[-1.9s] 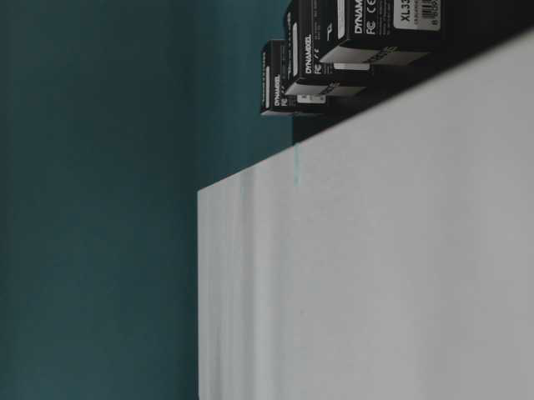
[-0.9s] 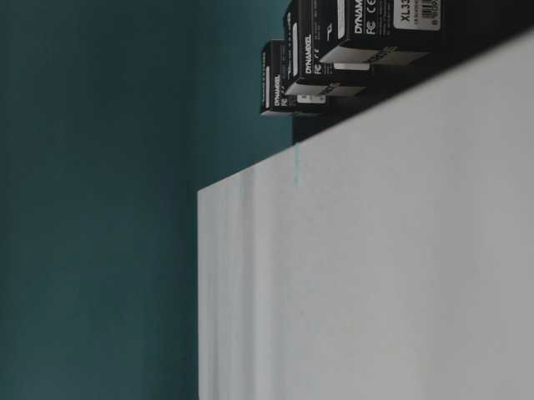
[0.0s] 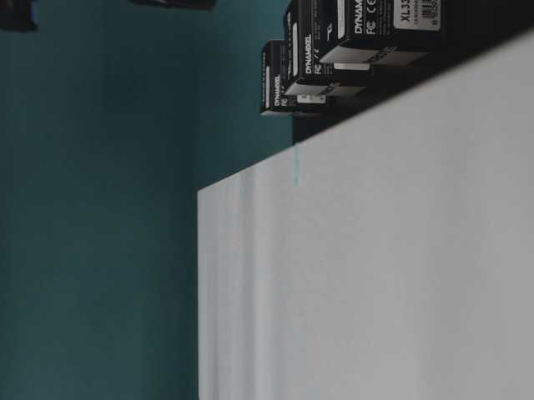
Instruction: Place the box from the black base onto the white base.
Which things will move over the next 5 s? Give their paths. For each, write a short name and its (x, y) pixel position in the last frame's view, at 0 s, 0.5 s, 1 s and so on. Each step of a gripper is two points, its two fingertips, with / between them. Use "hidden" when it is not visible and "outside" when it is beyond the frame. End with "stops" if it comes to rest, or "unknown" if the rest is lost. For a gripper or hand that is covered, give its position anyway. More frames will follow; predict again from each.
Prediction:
black Dynamixel box: (295, 78) (295, 78) (295, 79) (295, 82) (295, 82) (295, 82) (294, 85) (274, 80) (225, 72) (154, 126) (112, 173)
black robot gripper: (215, 0)/(211, 7) (256, 11)/(251, 27) (287, 25)/(276, 44) (306, 40)/(288, 60) (309, 63)/(293, 77) (314, 72)/(298, 82) (319, 77)/(306, 83) (302, 71)/(291, 76) (255, 62)/(247, 67) (180, 116)/(176, 119) (135, 164)/(132, 165)

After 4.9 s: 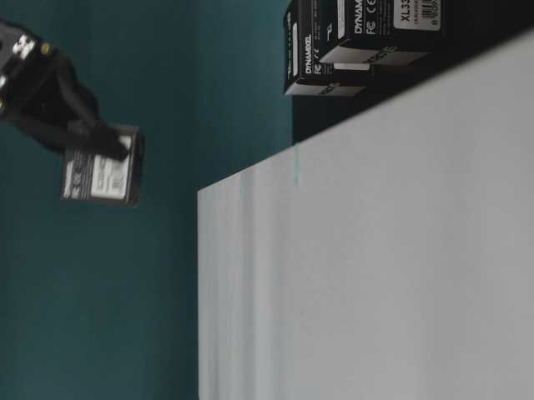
black Dynamixel box: (103, 164) (135, 195) (161, 215) (170, 225) stops
black robot gripper: (126, 155)/(124, 157) (157, 186)/(154, 186) (182, 205)/(177, 204) (193, 216)/(187, 214) (195, 220)/(190, 218) (199, 219)/(193, 217) (199, 227)/(187, 219) (173, 226)/(164, 216) (122, 202)/(122, 197) (75, 160)/(83, 158) (59, 116)/(67, 113)

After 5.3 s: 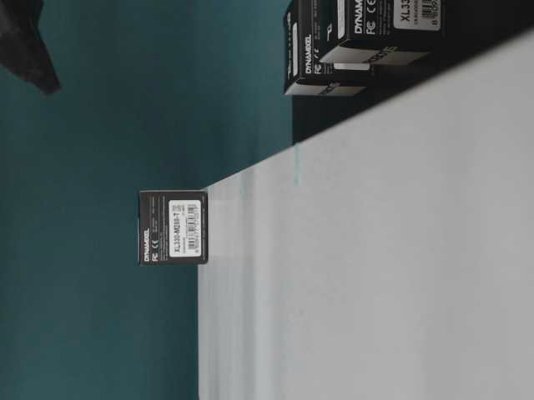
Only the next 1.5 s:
black robot gripper: (51, 91)/(58, 88) (47, 78)/(54, 75) (46, 64)/(53, 61) (48, 46)/(55, 43)

